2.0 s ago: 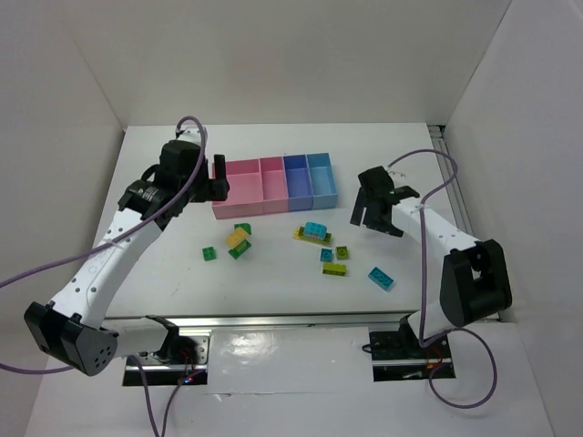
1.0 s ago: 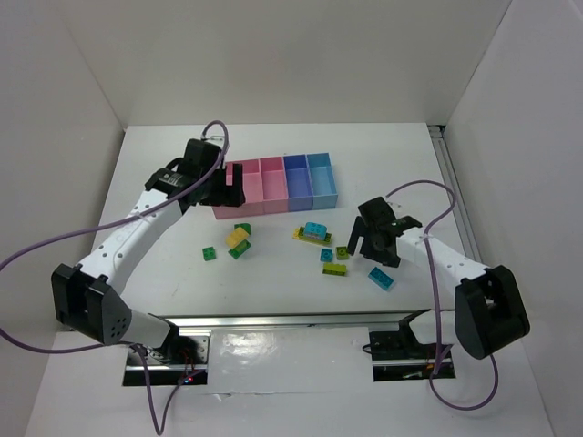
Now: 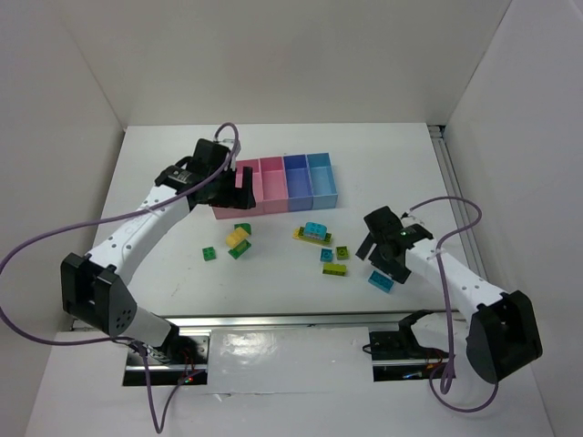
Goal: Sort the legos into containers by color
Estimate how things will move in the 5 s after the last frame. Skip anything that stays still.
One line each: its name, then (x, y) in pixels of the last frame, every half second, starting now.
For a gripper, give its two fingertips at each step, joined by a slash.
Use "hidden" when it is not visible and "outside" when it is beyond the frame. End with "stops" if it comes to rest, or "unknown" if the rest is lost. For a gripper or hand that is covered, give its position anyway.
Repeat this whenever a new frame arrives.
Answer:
long teal brick: (381, 281) (380, 283) (380, 283) hidden hidden (296, 175) stops
rounded teal printed brick: (315, 230) (315, 230) (315, 230) (315, 230) (315, 230) (315, 230) (315, 230) (314, 232) (310, 229) (296, 216) (280, 207)
long yellow plate: (312, 238) (312, 238) (312, 238) (312, 238) (312, 238) (312, 238) (312, 238) (310, 238) (304, 235) (285, 222) (263, 212)
small lime square brick: (325, 239) (325, 239) (325, 239) (325, 239) (325, 239) (325, 239) (325, 239) (324, 240) (316, 241) (299, 231) (279, 224)
lime brick: (308, 235) (308, 235) (308, 235) (308, 235) (308, 235) (308, 235) (308, 235) (307, 234) (303, 231) (284, 219) (265, 208)
robot's left gripper: (220, 200)/(250, 203) (225, 204)/(254, 208) (226, 203)/(255, 207) (203, 203)/(233, 199) (186, 215)/(216, 209) (185, 218)/(215, 211) (188, 217)/(218, 211) (190, 217)/(219, 211) (192, 217)/(221, 212) (242, 215)/(257, 216) (251, 213)/(256, 216)
robot's right gripper: (366, 259)/(392, 276) (369, 276)/(394, 294) (368, 273)/(387, 285) (334, 190)/(355, 197) (292, 165)/(312, 166) (298, 174)/(323, 174) (299, 225)/(325, 217) (304, 236)/(320, 225) (306, 232)/(314, 226) (292, 207)/(298, 204) (278, 203)/(281, 200)

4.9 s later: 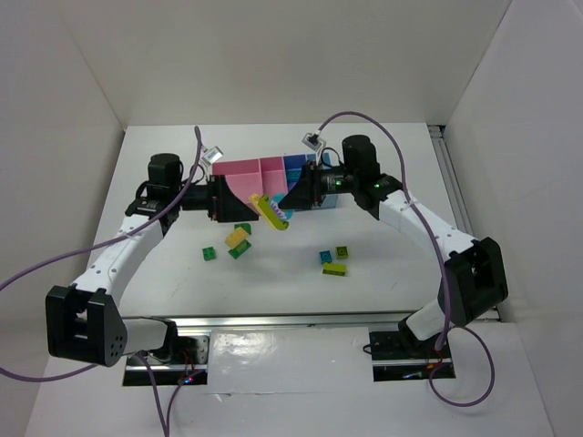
rounded teal printed brick: (281, 207) (276, 207) (272, 212) (272, 207) (282, 156) (300, 171) (303, 186) (303, 191) stops
long yellow plate: (264, 212) (260, 212) (259, 218) (257, 217) (248, 210) (234, 203) (235, 199) (240, 199) stops
small lime square brick: (281, 224) (275, 225) (272, 230) (270, 228) (262, 217) (248, 206) (250, 202) (254, 202) stops
lime brick: (266, 208) (261, 208) (260, 215) (258, 214) (250, 207) (236, 198) (238, 196) (243, 195) stops
robot's left gripper: (250, 212)/(256, 216) (255, 210)/(259, 215) (263, 216)/(265, 219) (262, 215)/(263, 216) (251, 208)/(255, 208) (233, 199)/(239, 196) (234, 195)/(240, 192) (247, 197)/(250, 195) stops
robot's right gripper: (279, 204)/(282, 202) (274, 204)/(275, 202) (269, 209)/(271, 207) (271, 205)/(273, 202) (278, 153)/(285, 153) (297, 169)/(306, 170) (298, 165)/(306, 165) (266, 199)/(277, 193) (256, 204)/(259, 201) (251, 208)/(253, 205) (250, 208)/(251, 207)

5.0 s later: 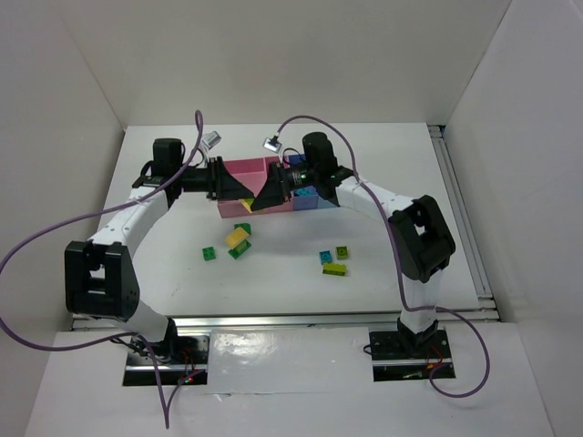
small lime square brick: (255, 206) (259, 203) (260, 201) (270, 195) (280, 172) (281, 161) (284, 185) stops
robot's left gripper: (249, 196)/(251, 195) (244, 197)/(251, 194) (246, 194)/(247, 193) (246, 194)/(248, 193) (245, 195)/(247, 194) (237, 195)/(239, 194) stops
robot's right gripper: (250, 208)/(251, 207) (257, 209)/(258, 208) (259, 207)/(259, 206) (266, 201)/(267, 201) (275, 184)/(279, 185) (275, 160)/(283, 161) (269, 172)/(283, 173) (264, 180)/(275, 177) (252, 194)/(255, 190) (247, 191)/(248, 189) (246, 191)/(246, 191)

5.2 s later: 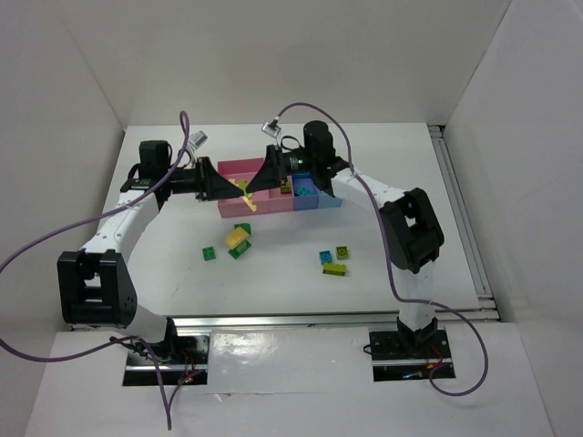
long yellow plate: (242, 195) (241, 197) (233, 186) (236, 181) (240, 194) hidden hidden hidden hidden hidden hidden
lime brick: (246, 188) (263, 170) (276, 159) (276, 185) stops
robot's left gripper: (239, 194)/(240, 194) (237, 198)/(239, 197) (225, 182)/(228, 181) (226, 179)/(233, 175) (226, 192)/(247, 190) (225, 227)/(251, 236) (224, 236)/(242, 242) (230, 233)/(241, 235) stops
robot's right gripper: (246, 189)/(247, 189) (263, 172)/(267, 172) (273, 159)/(281, 159) (268, 174)/(287, 172) (304, 188)/(326, 187) (314, 202)/(338, 203) (316, 202)/(336, 203) (320, 203)/(329, 204) (319, 206)/(327, 207) stops

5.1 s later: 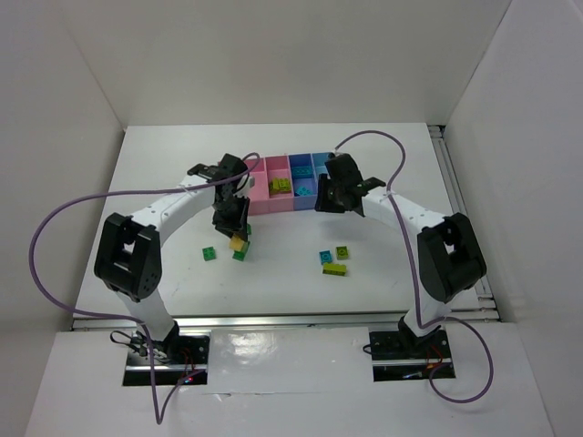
curved yellow brick: (238, 240) (249, 216) (253, 201) (255, 197) (255, 195) (253, 190) (247, 190) (244, 191) (246, 193) stops
long green brick: (240, 250) (261, 223) (276, 207) (281, 204) (289, 207) (299, 202) (305, 213) (305, 235) stops
small lime square brick: hidden (262, 210) (268, 204) (271, 200) hidden hidden hidden (302, 229) stops
small green square brick: hidden (258, 209) (261, 202) (264, 198) (263, 197) (261, 192) (256, 191) (253, 192) (255, 194) (256, 198) hidden
robot's left gripper: (234, 237)/(241, 238) (248, 210)/(252, 210) (252, 200)/(253, 199) (254, 196)/(255, 195) (253, 195)/(254, 195) (253, 189)/(254, 188) (242, 189)/(245, 188) (242, 190)/(245, 189) (244, 192)/(247, 191) stops
robot's right gripper: (317, 207)/(325, 208) (297, 202)/(316, 201) (283, 203)/(289, 202) (275, 202)/(278, 202) (264, 205)/(264, 205) (282, 204)/(282, 206) (296, 203)/(305, 204) (294, 233)/(309, 231) (273, 218)/(285, 207) (260, 210)/(274, 195) (252, 206)/(259, 197)

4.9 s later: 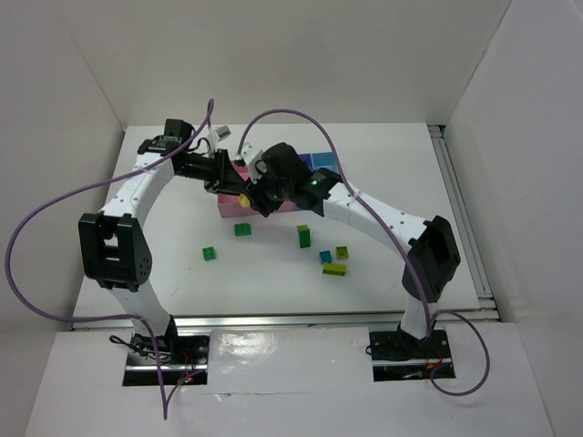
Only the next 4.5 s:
curved yellow brick: (245, 197) (247, 197) (245, 185) (248, 182) (254, 186) (254, 186) (254, 186) (254, 186) hidden hidden
small green square brick: (209, 253) (209, 253) (209, 253) (209, 253) (209, 253) (209, 253) (208, 254) (210, 231) (230, 207) (255, 197)
robot's left gripper: (247, 194)/(249, 193) (246, 195)/(249, 194) (239, 180)/(243, 178) (233, 183)/(255, 175) (198, 227)/(223, 219) (183, 258)/(207, 248) (192, 262)/(211, 253) (206, 238)/(208, 237) (234, 194)/(235, 193) (254, 199)/(255, 198)
robot's right gripper: (251, 206)/(260, 195) (257, 208)/(264, 199) (298, 192)/(308, 189) (322, 162)/(333, 161) (319, 163)/(337, 162) (322, 165)/(339, 164) (324, 174)/(341, 174) (324, 177)/(341, 176) (329, 182)/(347, 182) (332, 185)/(349, 185)

